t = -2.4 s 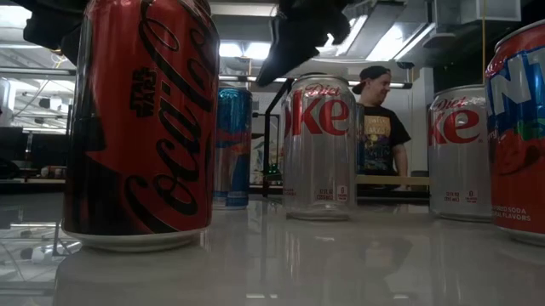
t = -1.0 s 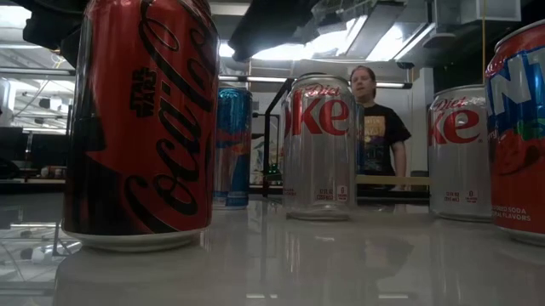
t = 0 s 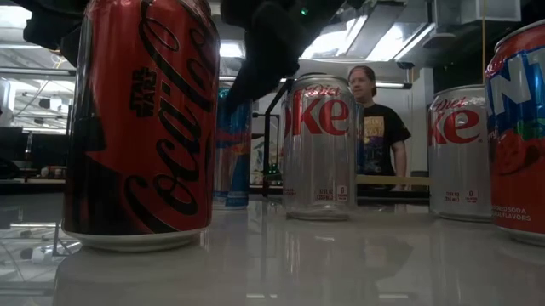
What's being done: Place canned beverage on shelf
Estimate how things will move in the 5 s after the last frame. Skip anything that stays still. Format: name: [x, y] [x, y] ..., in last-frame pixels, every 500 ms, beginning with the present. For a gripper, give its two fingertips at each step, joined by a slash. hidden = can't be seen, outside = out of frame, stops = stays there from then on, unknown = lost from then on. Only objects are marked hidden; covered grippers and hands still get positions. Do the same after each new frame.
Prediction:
slim blue Red Bull can: [230, 148] [230, 148] [229, 147] [262, 127] [317, 93] [371, 59] [371, 88] [358, 132] stops
robot's right gripper: [225, 105]/[229, 110] [223, 111]/[227, 115] [223, 112]/[226, 115] [240, 75]/[241, 83] outside/[308, 10] [388, 12]/[375, 26] [369, 81]/[362, 88] [353, 109]/[346, 113] [352, 110]/[345, 114] [352, 111]/[346, 114] [356, 113]/[347, 118]

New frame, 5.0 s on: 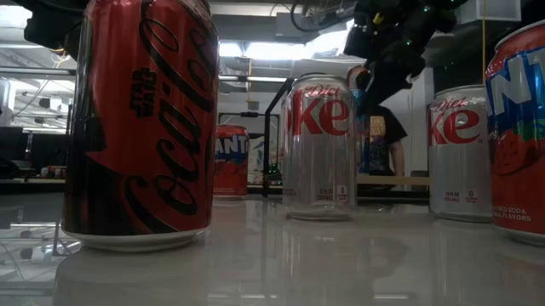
robot's right gripper: [356, 113]/[347, 118] [355, 115]/[347, 118] [356, 99]/[348, 103] [364, 83]/[362, 82] [372, 119]/[378, 113] [356, 136]/[362, 130] [355, 137]/[360, 133] [372, 102]/[375, 106] [384, 46]/[385, 68] [419, 30]/[429, 62] [441, 52]/[454, 83]

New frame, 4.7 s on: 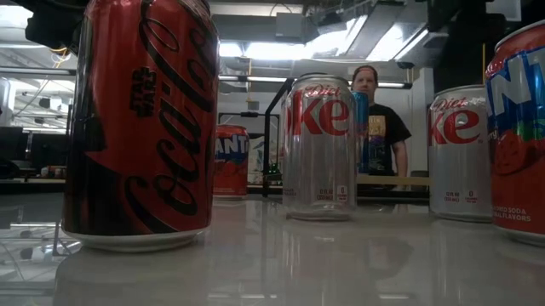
robot's right gripper: [430, 34]/[440, 67] [439, 65]/[453, 93] [439, 88]/[455, 110] [440, 108]/[457, 125] [428, 104]/[446, 124] [430, 86]/[448, 112] [431, 84]/[448, 110] [441, 79]/[457, 111] [424, 61]/[445, 107] [414, 67]/[458, 108] [421, 87]/[469, 120]

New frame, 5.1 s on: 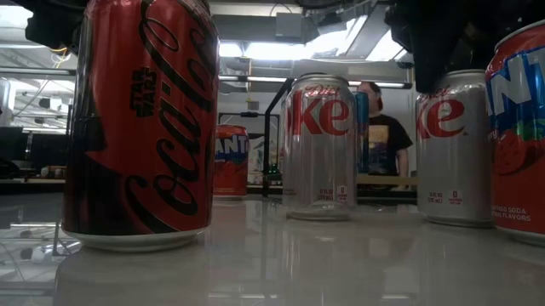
silver Diet Coke can: [458, 149] [458, 149] [435, 150] [418, 152] [413, 152] [407, 153] [407, 153] [406, 154] [406, 155] [406, 155] [400, 155]
robot's right gripper: [420, 94]/[468, 126] [432, 125]/[475, 146] [428, 129]/[439, 146] [438, 138]/[393, 145] [429, 142]/[386, 146] [430, 141]/[387, 146] [430, 141]/[387, 146] [434, 141]/[385, 147] [441, 142]/[397, 149] [440, 136]/[427, 153] [402, 128]/[419, 151]

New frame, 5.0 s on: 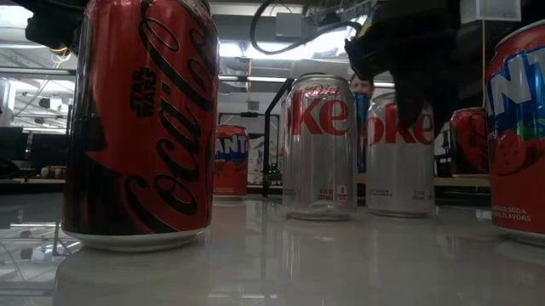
silver Diet Coke can: [400, 155] [393, 153] [385, 151] [391, 148] [405, 141] [423, 124] [435, 102] [406, 117] [383, 128] [375, 142] [374, 142]
robot's left gripper: [203, 136]/[199, 124] [203, 136]/[199, 124] [203, 136]/[199, 124] [203, 136]/[199, 124] [204, 136]/[199, 124] [209, 131]/[205, 119] [225, 108]/[222, 92] [243, 94]/[243, 77] [249, 103]/[250, 87] stops
robot's right gripper: [402, 128]/[419, 151] [367, 118]/[393, 146] [360, 115]/[384, 144] [363, 126]/[382, 151] [370, 127]/[382, 148] [419, 88]/[411, 114] [442, 82]/[423, 97] [408, 105]/[394, 110] [386, 120]/[373, 122] [377, 137]/[365, 136] [375, 133]/[363, 135]

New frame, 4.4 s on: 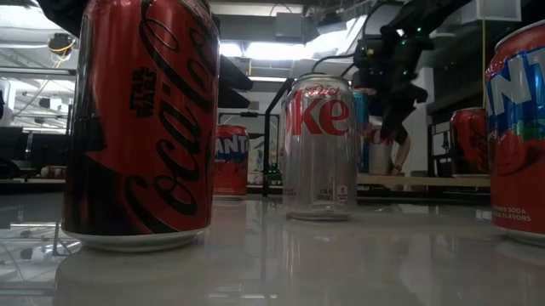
silver Diet Coke can: [376, 142] [374, 142] [373, 142] [371, 142] [367, 143] [365, 143] [365, 143] [365, 143] [360, 143] stops
robot's left gripper: [249, 105]/[252, 89] [249, 106]/[252, 89] [249, 106]/[252, 89] [249, 106]/[252, 89] [249, 106]/[252, 89] [249, 106]/[252, 89] [249, 106]/[252, 89] [249, 106]/[252, 89] [249, 106]/[252, 89] [250, 92]/[254, 75] [247, 55]/[249, 37]
robot's right gripper: [380, 137]/[367, 137] [378, 135]/[365, 136] [373, 132]/[360, 134] [372, 132]/[358, 134] [361, 131]/[350, 130] [374, 123]/[362, 121] [396, 129]/[384, 123] [385, 139]/[376, 131] [377, 141]/[370, 131] [389, 128]/[384, 119] [387, 95]/[384, 101]

